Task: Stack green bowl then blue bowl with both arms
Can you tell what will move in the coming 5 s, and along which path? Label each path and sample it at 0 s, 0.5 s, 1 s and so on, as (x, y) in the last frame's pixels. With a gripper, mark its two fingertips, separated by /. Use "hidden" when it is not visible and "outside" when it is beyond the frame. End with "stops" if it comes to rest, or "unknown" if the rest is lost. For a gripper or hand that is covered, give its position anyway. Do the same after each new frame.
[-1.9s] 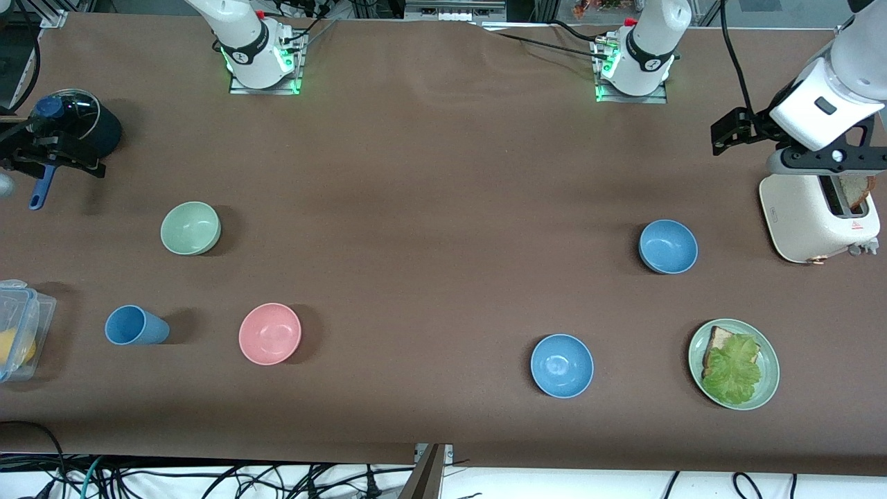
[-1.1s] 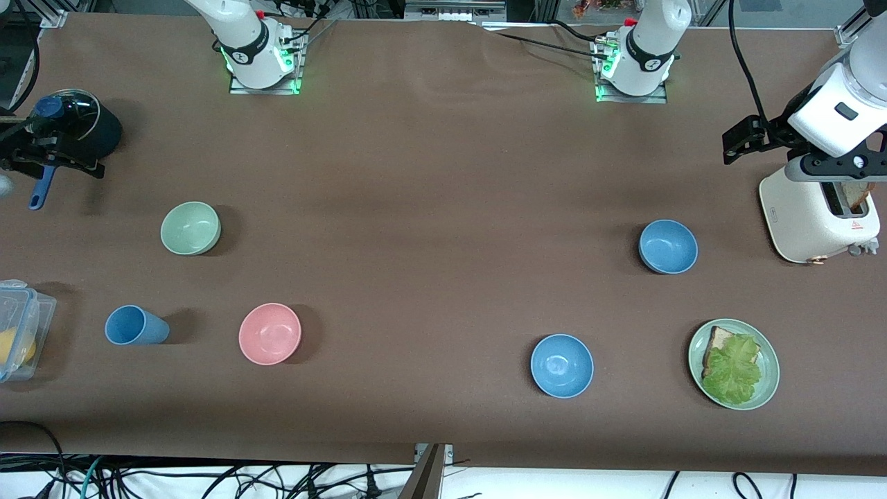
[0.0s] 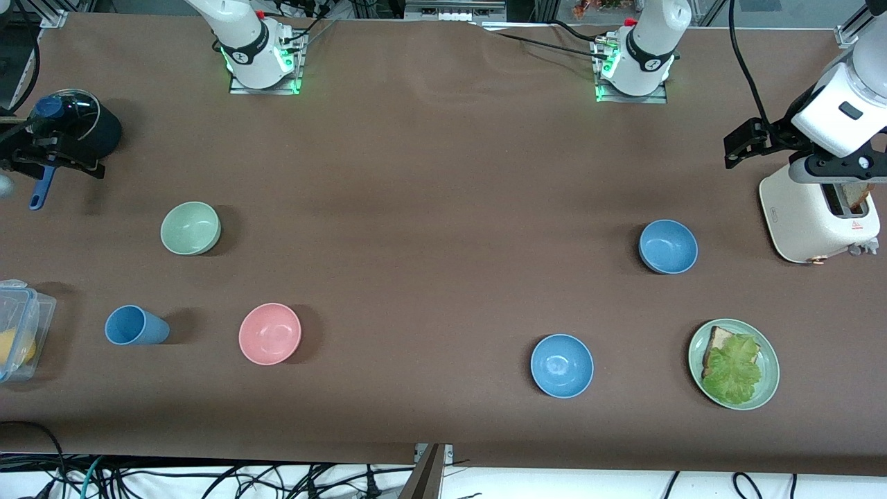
robot's left gripper: (729, 162)/(788, 163) (730, 163)/(789, 163) (738, 165)/(797, 163) (753, 169)/(808, 165) (750, 168)/(805, 165) (748, 168)/(804, 165) (745, 168)/(800, 166) stops
robot's right gripper: (44, 174)/(100, 173) (44, 174)/(100, 173) (43, 174)/(100, 173) (48, 179)/(102, 179) (32, 188)/(83, 188) (57, 203)/(96, 202) (102, 214)/(136, 211) (126, 220)/(157, 217) (138, 232)/(167, 228) (145, 233)/(171, 229) (160, 232)/(164, 232)

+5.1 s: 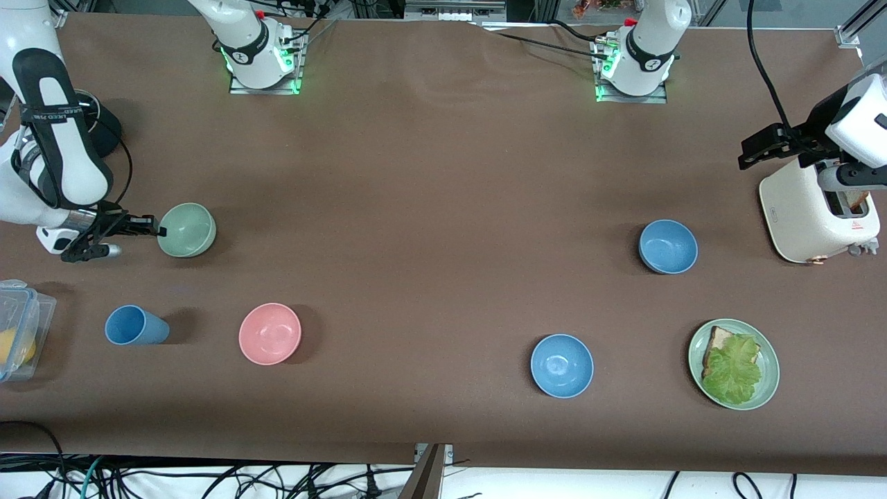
green bowl: (187, 230) (185, 235) (197, 249) (269, 253) (356, 246) (428, 229) (460, 220) (473, 217) stops
blue bowl: (668, 247) (668, 247) (668, 247) (668, 247) (668, 247) (668, 247) (668, 247) (668, 245) (668, 239) (663, 232) (625, 227)
robot's left gripper: (742, 163)/(797, 161) (742, 163)/(797, 161) (742, 163)/(798, 161) (779, 177)/(831, 173) (767, 193)/(816, 189) (729, 218)/(770, 215) (695, 233)/(732, 230) (679, 237)/(709, 235) (681, 236)/(689, 235) (682, 227)/(685, 227) (644, 222)/(647, 221)
robot's right gripper: (161, 232)/(163, 232) (159, 238)/(160, 238) (169, 252)/(170, 252) (238, 251)/(239, 251) (328, 239)/(330, 239) (403, 221)/(405, 221) (435, 214)/(437, 214) (445, 212)/(446, 212) (444, 214)/(448, 215) (422, 222)/(449, 229) (363, 243)/(398, 249)

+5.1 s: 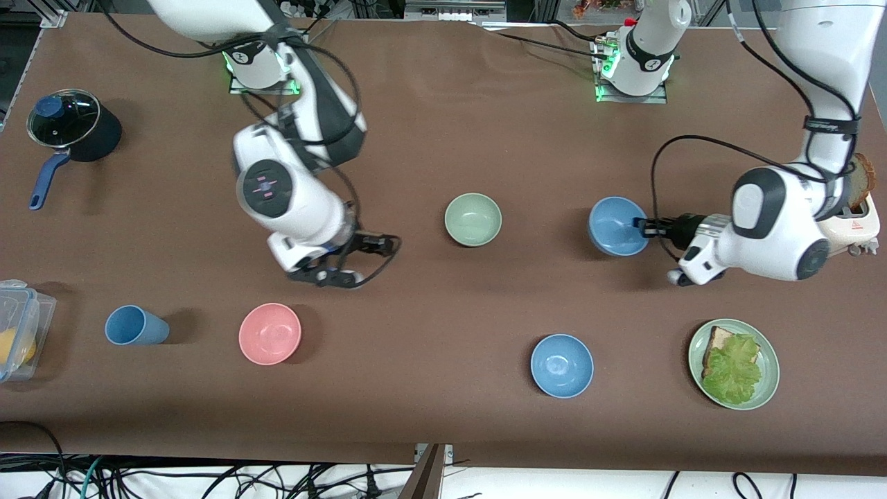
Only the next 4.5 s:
blue bowl: (618, 226) (573, 222) (527, 217) (496, 212) (482, 208) (476, 214) stops
robot's left gripper: (634, 221)/(637, 221) (583, 222)/(585, 221) (551, 216)/(554, 215) (513, 198)/(516, 198) (502, 197)/(505, 196) (498, 204)/(504, 202) (483, 212)/(512, 200) (560, 228)/(598, 213) (653, 196)/(702, 183) (691, 188)/(742, 175)
robot's right gripper: (347, 248)/(383, 253) (225, 263)/(270, 263) (133, 249)/(182, 250) (67, 228)/(116, 228) (38, 218)/(97, 215) (7, 197)/(69, 196) (12, 196)/(72, 195) (19, 193)/(78, 193) stops

